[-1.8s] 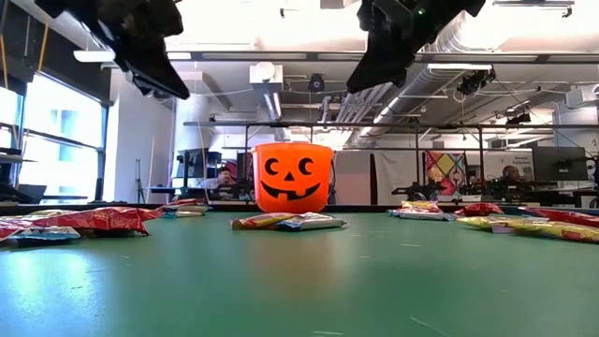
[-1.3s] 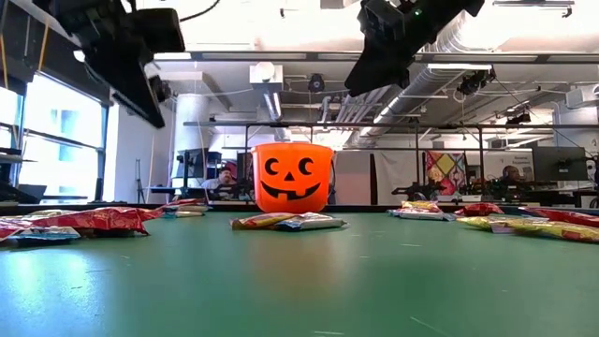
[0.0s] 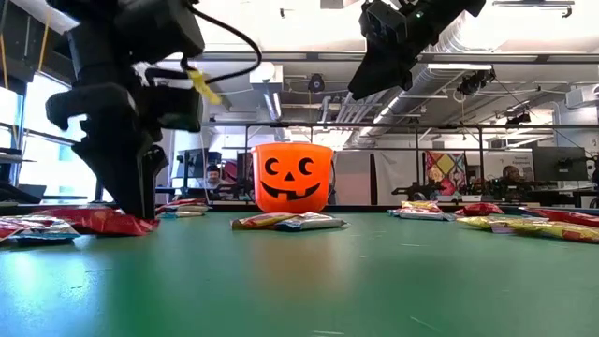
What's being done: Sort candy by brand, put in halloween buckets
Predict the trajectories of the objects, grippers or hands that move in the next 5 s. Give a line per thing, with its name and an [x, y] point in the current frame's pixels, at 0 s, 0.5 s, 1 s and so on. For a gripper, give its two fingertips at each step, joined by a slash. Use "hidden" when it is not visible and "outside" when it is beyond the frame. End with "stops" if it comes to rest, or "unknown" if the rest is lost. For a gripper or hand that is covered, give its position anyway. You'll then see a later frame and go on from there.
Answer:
red Skittles packet: [98, 222] [101, 222] [103, 223] [103, 223] [109, 221] [120, 218] [152, 200] [215, 158] [278, 117] hidden hidden
robot's left gripper: [150, 226]/[139, 224] [157, 213]/[152, 209] [174, 183]/[174, 182] [171, 206]/[164, 193] [154, 225]/[138, 212] [151, 233]/[143, 229] [184, 195]/[184, 194] [272, 108]/[272, 108] [287, 99]/[288, 99] [292, 135]/[292, 135] [292, 157]/[293, 157]

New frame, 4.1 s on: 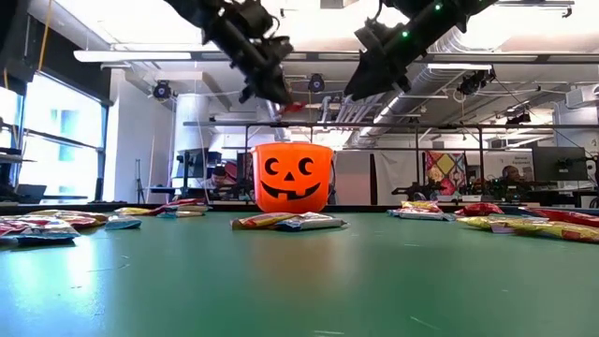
robot's left gripper: [290, 107]/[290, 107] [293, 140]/[293, 140] [292, 159]/[293, 158] [292, 155]/[296, 154] [279, 113]/[280, 113] [231, 130]/[231, 130] [195, 174]/[197, 174] [187, 190]/[193, 191] [184, 182]/[190, 183] [200, 170]/[206, 172] [195, 197]/[203, 203]
robot's right gripper: [346, 95]/[352, 99] [347, 95]/[354, 101] [347, 96]/[354, 101] [347, 96]/[354, 101] [348, 96]/[354, 101] [347, 99]/[354, 104] [344, 109]/[351, 113] [333, 101]/[340, 105] [331, 96]/[338, 101] stops

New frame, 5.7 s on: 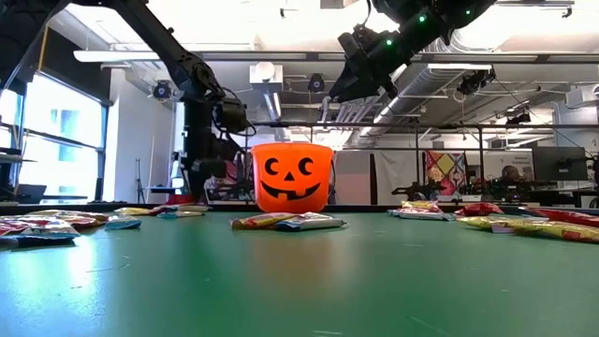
red Skittles packet: [183, 199] [194, 168] [237, 126] [277, 97] hidden hidden hidden hidden hidden hidden hidden
robot's left gripper: [196, 198]/[196, 199] [207, 154]/[207, 154] [242, 106]/[242, 106] [285, 90]/[285, 90] [298, 137]/[298, 137] [299, 148]/[299, 147] [296, 129]/[300, 126] [301, 102]/[301, 102] [309, 87]/[309, 87] [298, 87]/[298, 87] [300, 86]/[300, 86]
robot's right gripper: [331, 96]/[338, 101] [331, 96]/[338, 101] [331, 96]/[338, 101] [331, 96]/[338, 101] [331, 96]/[338, 101] [331, 96]/[338, 101] [330, 98]/[338, 104] [353, 124]/[361, 129] [421, 158]/[440, 159] [441, 185]/[460, 184] [456, 208]/[475, 202]

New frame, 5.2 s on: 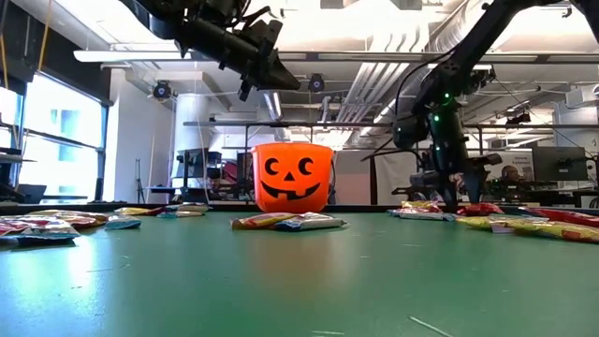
red Skittles packet: [479, 210] [474, 210] [470, 210] [469, 210] [470, 210] [474, 210] [459, 195] [415, 177] [352, 157] [289, 138] hidden
robot's left gripper: [299, 86]/[299, 86] [299, 88]/[299, 88] [299, 87]/[299, 87] [299, 87]/[299, 87] [294, 85]/[294, 85] [293, 86]/[293, 86] [293, 86]/[293, 86] [287, 75]/[287, 75] [267, 56]/[267, 56] [255, 56]/[255, 56] [253, 61]/[253, 61]
robot's right gripper: [456, 214]/[475, 208] [463, 210]/[464, 210] [448, 166]/[448, 166] [451, 169]/[470, 168] [442, 194]/[466, 198] [465, 207]/[491, 207] [480, 214]/[481, 214] [412, 147]/[412, 147] [325, 96]/[325, 96] [294, 146]/[294, 146] [289, 156]/[297, 159]

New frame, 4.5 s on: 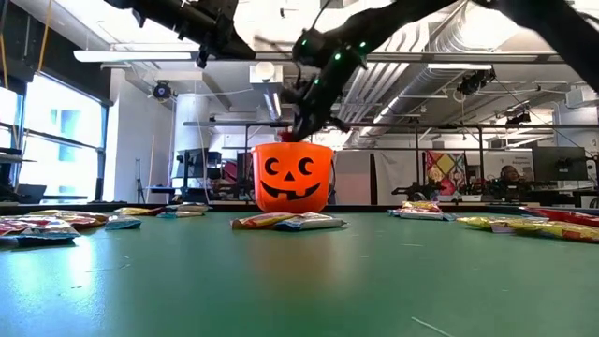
robot's left gripper: [255, 56]/[255, 56] [253, 61]/[253, 61] [255, 58]/[255, 58] [255, 60]/[255, 60] [251, 70]/[251, 70] [212, 85]/[212, 85] [173, 118]/[167, 114] [175, 151]/[174, 151] [171, 143]/[156, 135] [127, 164]/[96, 154] [97, 213]/[54, 206]
robot's right gripper: [294, 146]/[294, 146] [289, 156]/[297, 159] [304, 121]/[308, 122] [310, 124]/[310, 124] [344, 102]/[344, 102] [342, 95]/[342, 96] [342, 97]/[346, 103] [342, 97]/[347, 103] [347, 102]/[351, 107] stops

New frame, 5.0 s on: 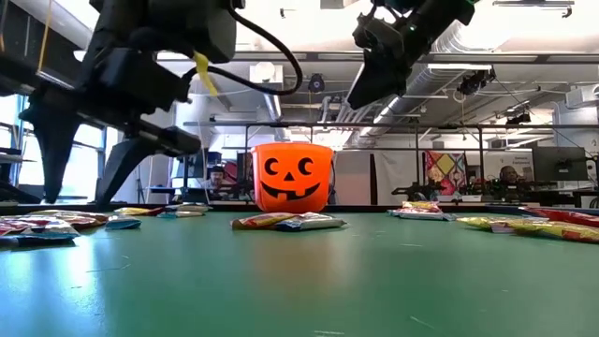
red Skittles packet: [9, 227] [9, 228] [21, 229] [69, 216] [202, 171] [236, 132] [279, 118] [292, 124] hidden hidden hidden
white and blue candy bar: [41, 235] [41, 235] [49, 235] [67, 233] [196, 224] stops
robot's left gripper: [97, 213]/[54, 206] [87, 228]/[49, 224] [75, 227]/[71, 226] [132, 194]/[132, 194] [190, 136]/[190, 136] [226, 106]/[226, 106] [270, 91]/[270, 91] [287, 128]/[287, 128] [285, 141]/[286, 140] [287, 123]/[290, 120] [304, 102]/[308, 99]

